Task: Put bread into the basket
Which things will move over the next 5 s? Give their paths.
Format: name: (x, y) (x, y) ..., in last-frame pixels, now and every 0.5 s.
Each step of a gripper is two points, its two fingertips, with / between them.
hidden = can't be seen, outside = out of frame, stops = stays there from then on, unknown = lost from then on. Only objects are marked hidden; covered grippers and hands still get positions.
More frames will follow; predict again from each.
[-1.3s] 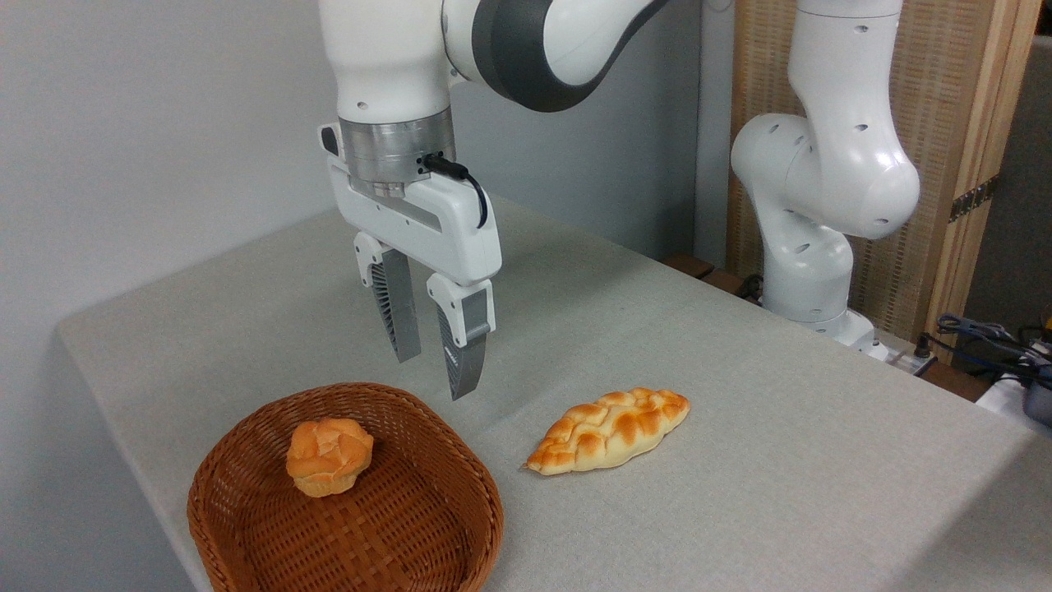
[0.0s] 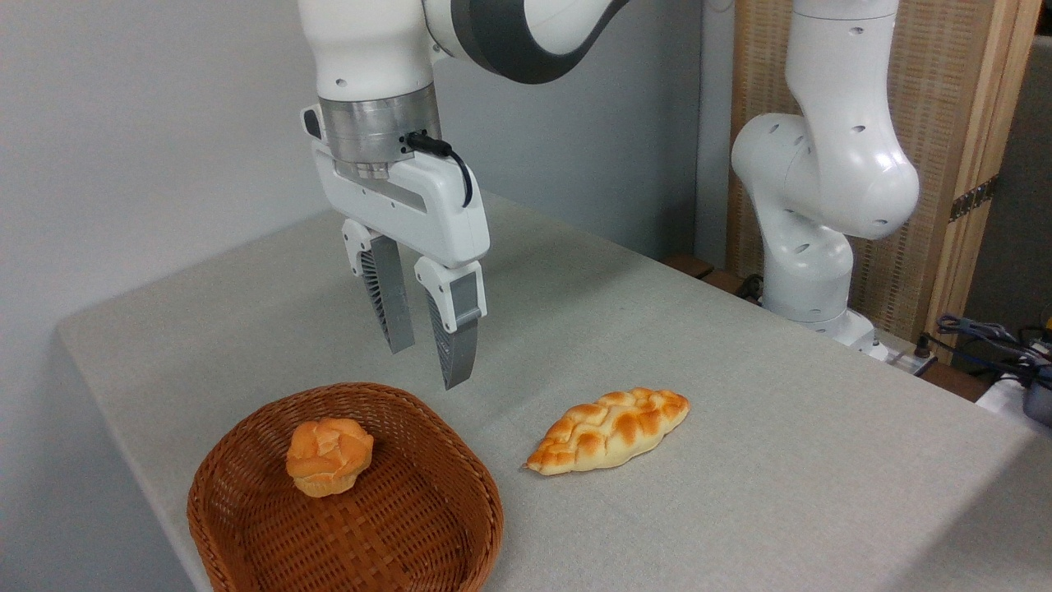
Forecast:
long braided bread: (608, 431) (608, 431) (608, 431) (608, 431) (609, 432) (610, 433) (609, 433) (575, 425) (491, 406) (428, 410) (395, 448)
robot gripper: (401, 349)/(455, 385) (419, 347)/(473, 383) (427, 344)/(482, 380) (526, 362)/(584, 396) (553, 401)/(603, 430) (571, 425)/(615, 451) (575, 427)/(611, 448) (546, 417)/(576, 436) (469, 391)/(497, 413) (416, 370)/(448, 397) (401, 359)/(446, 391)

